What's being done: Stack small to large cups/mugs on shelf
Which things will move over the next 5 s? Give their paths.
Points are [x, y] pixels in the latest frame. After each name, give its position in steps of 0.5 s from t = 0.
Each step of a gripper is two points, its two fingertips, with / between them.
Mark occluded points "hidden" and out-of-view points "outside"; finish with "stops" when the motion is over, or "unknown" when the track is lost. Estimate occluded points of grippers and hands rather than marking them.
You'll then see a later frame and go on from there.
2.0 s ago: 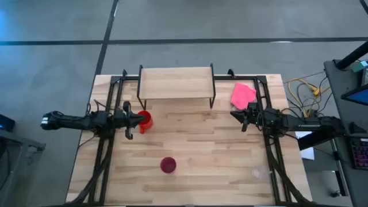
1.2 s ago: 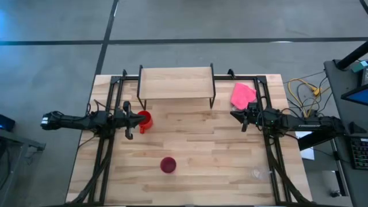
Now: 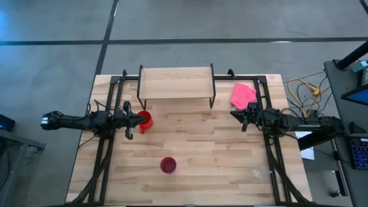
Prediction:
robot's left gripper: [147, 119]/[147, 119] [147, 116]/[147, 116] [147, 113]/[147, 113] [144, 108]/[144, 108] [142, 104]/[142, 104] [150, 88]/[150, 88] [156, 82]/[156, 82] [155, 80]/[155, 80] [151, 78]/[151, 78] [146, 76]/[146, 76] [138, 75]/[138, 75]
robot's right gripper: [230, 112]/[230, 112] [230, 111]/[230, 111] [231, 108]/[231, 108] [231, 109]/[231, 109] [235, 107]/[235, 107] [241, 103]/[241, 103] [242, 108]/[242, 108] [230, 106]/[230, 106] [231, 118]/[231, 118] [225, 121]/[225, 121] [229, 138]/[230, 134]

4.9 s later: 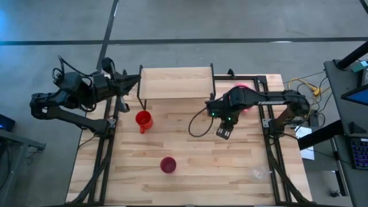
clear plastic cup: [259, 172] [259, 172] hidden hidden hidden hidden hidden [220, 126] [198, 97] hidden hidden
robot's left gripper: [139, 75]/[139, 75] [139, 79]/[139, 79] [145, 82]/[145, 82] [149, 83]/[149, 83] [150, 83]/[150, 83] [151, 83]/[151, 83] [150, 82]/[150, 82] [154, 83]/[154, 83] [150, 80]/[150, 80] [148, 87]/[148, 87] [162, 93]/[162, 93]
robot's right gripper: [226, 131]/[227, 128] [245, 154]/[247, 151] [253, 170]/[256, 169] [256, 179]/[259, 179] [255, 179]/[259, 178] [253, 180]/[255, 179] [249, 178]/[249, 178] [220, 142]/[220, 142] [196, 98]/[196, 98] [177, 95]/[177, 95] [174, 94]/[174, 94]

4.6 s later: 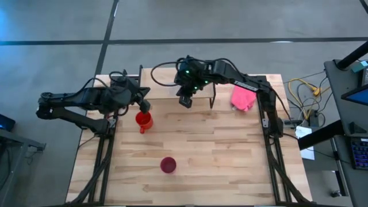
clear plastic cup: hidden hidden [186, 104] [181, 119] [174, 126] [172, 129] [167, 129] [165, 127] [165, 126] stops
robot's left gripper: [150, 88]/[150, 88] [164, 92]/[164, 92] [167, 95]/[167, 95] [164, 106]/[164, 106] [167, 114]/[167, 115] [166, 110]/[166, 115] [166, 114]/[164, 118] [167, 111]/[165, 115] stops
robot's right gripper: [177, 95]/[177, 95] [175, 93]/[175, 93] [186, 107]/[186, 106] [190, 122]/[190, 122] [183, 127]/[183, 127] [183, 133]/[183, 133] [176, 130]/[176, 130] [176, 129]/[176, 129] [176, 128]/[176, 128] [175, 125]/[175, 124] [176, 125]/[174, 122]

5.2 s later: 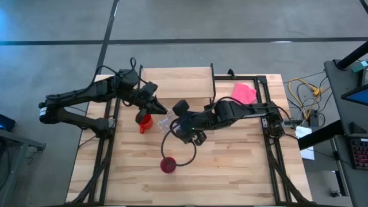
clear plastic cup: [166, 122] [169, 117] [172, 99] [168, 94] [164, 89] [159, 85] [154, 86] [155, 90] [153, 88] stops
robot's left gripper: [166, 112]/[166, 112] [168, 106]/[168, 106] [167, 89]/[167, 89] [168, 80]/[168, 81] [158, 80]/[158, 81] [149, 82]/[150, 82] [146, 83]/[146, 83] [148, 86]/[149, 87] [145, 83]/[145, 83] [143, 82]/[144, 82] [143, 81]/[143, 81]
robot's right gripper: [179, 125]/[177, 122] [181, 125]/[180, 122] [185, 124]/[184, 121] [188, 124]/[187, 121] stops

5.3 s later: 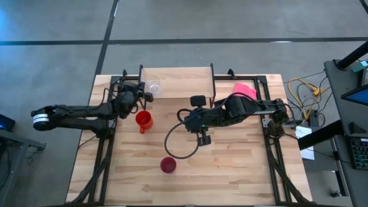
robot's left gripper: [144, 82]/[144, 82] [145, 80]/[148, 81] [145, 79]/[148, 80] [145, 80]/[148, 81] [147, 80]/[150, 81] [145, 77]/[147, 78] [141, 73]/[144, 75] [147, 86]/[149, 89] [143, 105]/[144, 108] [149, 114]/[151, 117] [148, 117]/[149, 120]
robot's right gripper: [188, 124]/[188, 120] [188, 124]/[188, 120] [188, 124]/[188, 120] [188, 124]/[188, 121] [188, 123]/[188, 121] [188, 123]/[188, 121] [195, 123]/[195, 121] [199, 123]/[199, 121] [199, 123]/[199, 121] [200, 125]/[200, 122] [203, 127]/[203, 125]

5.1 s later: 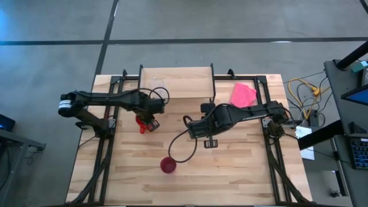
red mug: [144, 121] [144, 121] [144, 121] [146, 119] [158, 113] [169, 106] [179, 86] [177, 83] stops
robot's left gripper: [148, 117]/[150, 119] [150, 120]/[152, 122] [150, 120]/[152, 122] [149, 122]/[150, 123] [155, 123]/[155, 123] [167, 108]/[167, 108] [178, 90]/[178, 90] [177, 85]/[177, 85] [175, 85]/[176, 86] [175, 84]/[176, 85] [172, 89]/[173, 91]
robot's right gripper: [204, 127]/[204, 125] [205, 128]/[205, 125] [205, 128]/[205, 125] [205, 128]/[205, 125] [206, 127]/[206, 124] [214, 119]/[214, 117] [215, 116]/[215, 114] [214, 117]/[215, 114] [215, 117]/[215, 115] [215, 118]/[216, 116] [213, 120]/[214, 118]

